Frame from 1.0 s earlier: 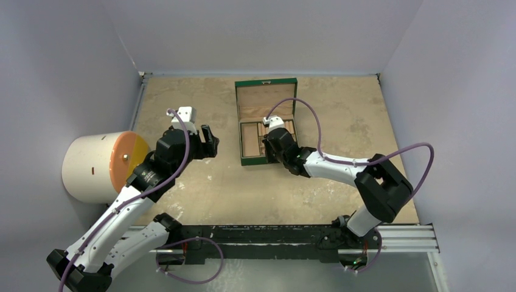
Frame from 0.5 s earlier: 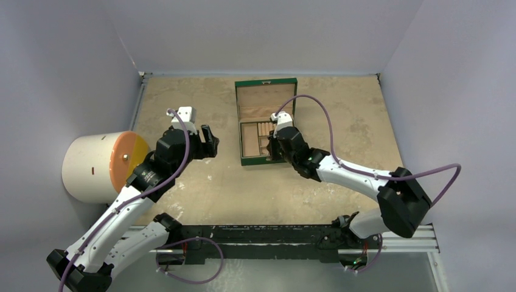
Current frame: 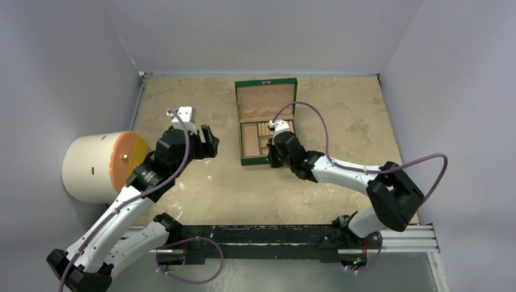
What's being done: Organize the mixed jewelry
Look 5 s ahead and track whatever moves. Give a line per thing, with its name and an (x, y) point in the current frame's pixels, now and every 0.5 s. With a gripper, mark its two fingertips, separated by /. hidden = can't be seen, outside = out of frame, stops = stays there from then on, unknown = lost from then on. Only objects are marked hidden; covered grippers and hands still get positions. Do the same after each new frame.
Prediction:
green jewelry box: (268, 122) (268, 122) (268, 122) (268, 122) (268, 122) (268, 122) (268, 122) (268, 122) (268, 122) (269, 128) (270, 137)
robot's right gripper: (268, 156)/(268, 156) (267, 156)/(267, 156) (267, 154)/(267, 154) (268, 151)/(268, 151) (268, 148)/(268, 148) (279, 120)/(279, 120) (310, 91)/(310, 91) (313, 76)/(313, 76) (291, 82)/(291, 82) (285, 90)/(285, 90) (281, 103)/(281, 103)

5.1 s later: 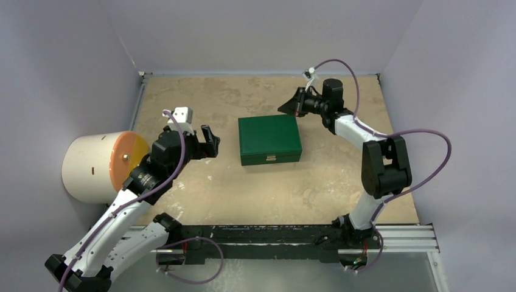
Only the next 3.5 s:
robot's left gripper: (194, 138)/(218, 138) (207, 138)/(228, 138) (240, 137)/(243, 137) (256, 142)/(257, 142) (256, 147)/(256, 147) (256, 148)/(256, 148) (252, 149)/(255, 149) (221, 133)/(243, 131)
robot's right gripper: (278, 109)/(278, 109) (274, 118)/(274, 118) (278, 130)/(278, 130) (276, 133)/(276, 133) (269, 148)/(269, 148) (269, 152)/(269, 152) (272, 153)/(273, 153) (289, 145)/(306, 142)

